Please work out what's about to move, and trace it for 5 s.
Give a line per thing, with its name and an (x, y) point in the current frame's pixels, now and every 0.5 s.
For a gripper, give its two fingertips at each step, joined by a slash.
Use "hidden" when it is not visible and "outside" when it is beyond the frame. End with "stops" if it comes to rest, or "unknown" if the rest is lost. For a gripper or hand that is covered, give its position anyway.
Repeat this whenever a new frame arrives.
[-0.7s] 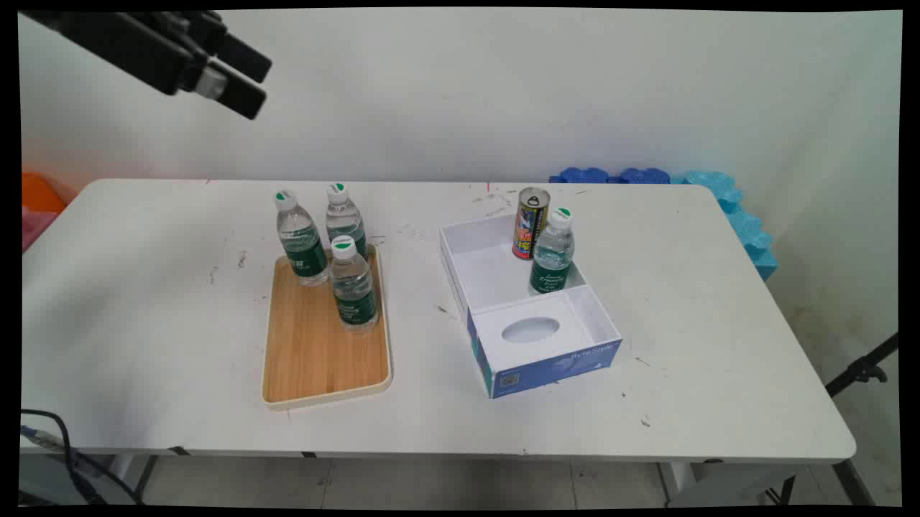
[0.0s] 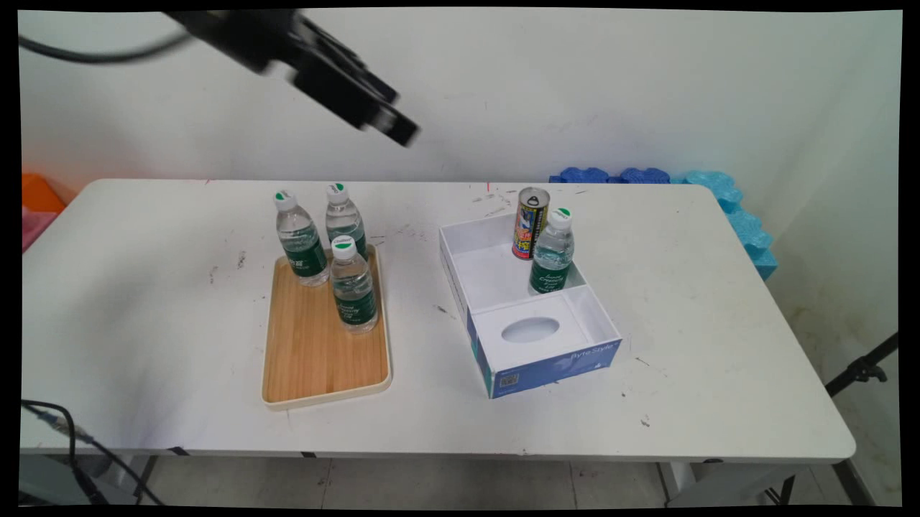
water bottle with green label: (552, 257) (552, 257) (552, 257) (552, 257) (555, 258) (558, 257) (546, 230) (469, 214) (391, 204) (323, 240) (291, 277)
black robot gripper: (408, 139)/(414, 129) (490, 191)/(494, 181) (528, 227)/(528, 211) (553, 257)/(547, 234) (562, 264)/(555, 242) (567, 264)/(561, 245) (558, 236)/(553, 218) (473, 218)/(475, 197) (389, 207)/(397, 183) (317, 246)/(331, 220) (286, 284)/(300, 257)

